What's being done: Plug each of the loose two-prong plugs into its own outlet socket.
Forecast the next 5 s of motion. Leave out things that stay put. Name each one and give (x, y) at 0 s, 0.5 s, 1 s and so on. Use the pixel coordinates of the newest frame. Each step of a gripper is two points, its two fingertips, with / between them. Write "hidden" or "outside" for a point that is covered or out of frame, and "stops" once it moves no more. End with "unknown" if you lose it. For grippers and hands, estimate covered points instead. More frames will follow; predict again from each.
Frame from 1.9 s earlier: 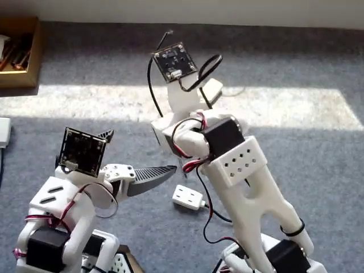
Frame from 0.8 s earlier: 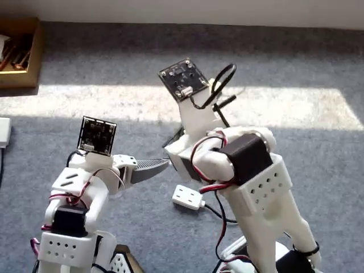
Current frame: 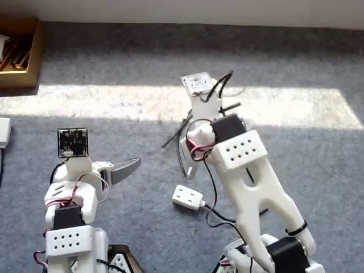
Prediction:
white two-prong plug with black cord: (193, 168) (201, 187) (205, 198) (220, 200) (240, 194) (240, 196) (237, 197) (233, 197) (233, 176) hidden hidden
left gripper: (80, 152)/(140, 159) (80, 152)/(140, 158) (81, 153)/(141, 159) (82, 153)/(142, 160) (83, 154)/(142, 161) (83, 154)/(143, 160) (83, 154)/(143, 161) (83, 154)/(143, 161) (82, 152)/(143, 158) (96, 148)/(157, 162) (118, 143)/(182, 172)
right gripper: (192, 159)/(199, 161) (200, 178)/(207, 179) (206, 188)/(213, 189) (225, 184)/(232, 186) (247, 176)/(254, 178) (243, 186)/(250, 189) (240, 187)/(246, 191) (236, 189)/(243, 194) (241, 171)/(247, 173) (218, 151)/(225, 151) (175, 139)/(181, 137)

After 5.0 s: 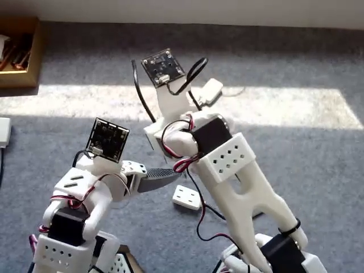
white two-prong plug with black cord: hidden hidden hidden hidden (193, 192) (198, 187) (190, 158) (175, 161) (170, 165) (193, 176) (198, 185)
left gripper: (118, 143)/(182, 172) (111, 139)/(175, 163) (107, 134)/(172, 157) (89, 142)/(153, 151) (71, 150)/(133, 146) (68, 151)/(129, 144) (101, 148)/(160, 165) (118, 150)/(174, 172) (118, 152)/(173, 175) (103, 158)/(156, 174) (96, 158)/(150, 169)
right gripper: (175, 139)/(181, 137) (159, 151)/(166, 148) (191, 140)/(198, 139) (191, 159)/(198, 160) (192, 179)/(198, 181) (199, 178)/(206, 181) (191, 149)/(198, 153) (176, 152)/(183, 155) (174, 157)/(181, 160) (194, 167)/(201, 171) (198, 176)/(205, 179)

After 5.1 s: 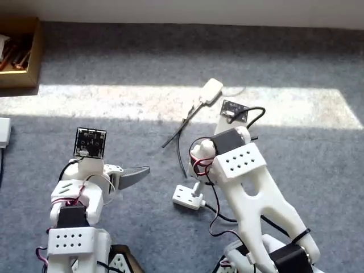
white two-prong plug with black cord: (198, 187) (197, 187) (196, 189) (194, 190) (196, 190) (197, 190) (199, 191) (197, 190) (194, 190) (192, 193) (195, 194)
right gripper: (198, 178)/(205, 181) (197, 179)/(204, 181) (196, 180)/(202, 183) (194, 182)/(201, 185) (195, 182)/(202, 185) (197, 182)/(204, 184) (198, 182)/(205, 185) (197, 181)/(203, 184) (193, 182)/(200, 185) (191, 184)/(198, 187) (194, 185)/(201, 188)

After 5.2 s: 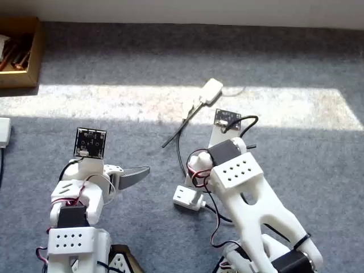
white two-prong plug with black cord: (197, 195) (195, 193) (196, 192) (197, 191) (198, 190) (194, 193) (199, 189) (193, 196) (188, 215) (182, 220) (182, 217)
white outlet socket with black cord: (189, 198) (189, 198) (189, 198) (189, 198) (189, 198) (189, 198) (189, 198) (185, 203) (181, 224) (177, 229) (175, 231)
left gripper: (94, 158)/(150, 168) (94, 158)/(150, 168) (94, 158)/(150, 168) (94, 158)/(150, 168) (94, 158)/(150, 168) (94, 158)/(150, 168) (94, 158)/(150, 168) (94, 158)/(150, 168) (94, 158)/(150, 168) (94, 158)/(150, 168) (102, 164)/(152, 180)
right gripper: (196, 186)/(203, 189) (195, 185)/(201, 188) (196, 183)/(203, 186) (197, 182)/(204, 185) (197, 181)/(204, 184) (193, 184)/(200, 187) (199, 181)/(206, 184) (193, 188)/(200, 190) (187, 205)/(193, 206) (180, 210)/(187, 211) (191, 206)/(200, 208)

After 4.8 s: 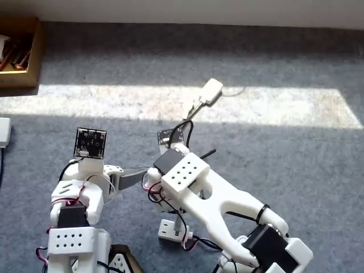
white two-prong plug with black cord: (179, 224) (188, 207) (198, 190) (204, 180) stops
white outlet socket with black cord: (175, 231) (175, 231) (176, 231) (176, 231) (176, 231) (174, 227) (164, 204) (155, 194) (153, 201) stops
left gripper: (94, 158)/(150, 168) (113, 174)/(155, 199) (132, 189)/(160, 230) (151, 205)/(159, 253) (166, 218)/(156, 257) (168, 217)/(167, 240) (157, 195)/(161, 217) (149, 186)/(155, 207) (146, 191)/(152, 216) (133, 181)/(152, 207) (111, 177)/(137, 193)
right gripper: (176, 213)/(183, 214) (213, 196)/(226, 199) (250, 179)/(270, 184) (275, 184)/(300, 190) (283, 213)/(310, 221) (284, 215)/(311, 224) (284, 216)/(311, 225) (284, 216)/(310, 225) (280, 211)/(307, 218) (270, 188)/(297, 189) (246, 180)/(268, 171)

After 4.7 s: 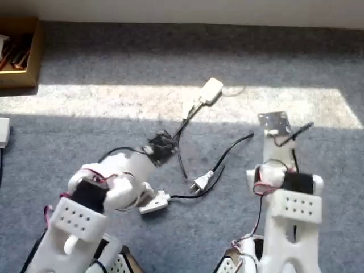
white two-prong plug with black cord: (204, 180) (204, 180) (204, 180) (204, 180) (202, 181) (199, 180) (198, 175) (197, 159) (178, 157) (164, 160) (166, 159)
white outlet socket with black cord: (154, 202) (154, 202) (154, 202) (154, 202) (153, 201) (153, 201) (152, 199) (151, 193) (150, 189) stops
left gripper: (125, 175)/(151, 199) (102, 177)/(127, 189) (80, 180)/(102, 180) (80, 181)/(103, 180) (80, 181)/(103, 180) (80, 181)/(103, 180) (81, 181)/(104, 181) (82, 181)/(106, 181) (78, 166)/(102, 165) (78, 144)/(111, 145) (81, 131)/(130, 136)
right gripper: (264, 176)/(291, 173) (234, 182)/(253, 170) (205, 189)/(215, 166) (209, 185)/(207, 162) (209, 190)/(202, 171) (205, 188)/(201, 174) (202, 182)/(202, 169) (199, 166)/(203, 153) (179, 164)/(186, 153) (164, 168)/(172, 158) (166, 167)/(173, 157)

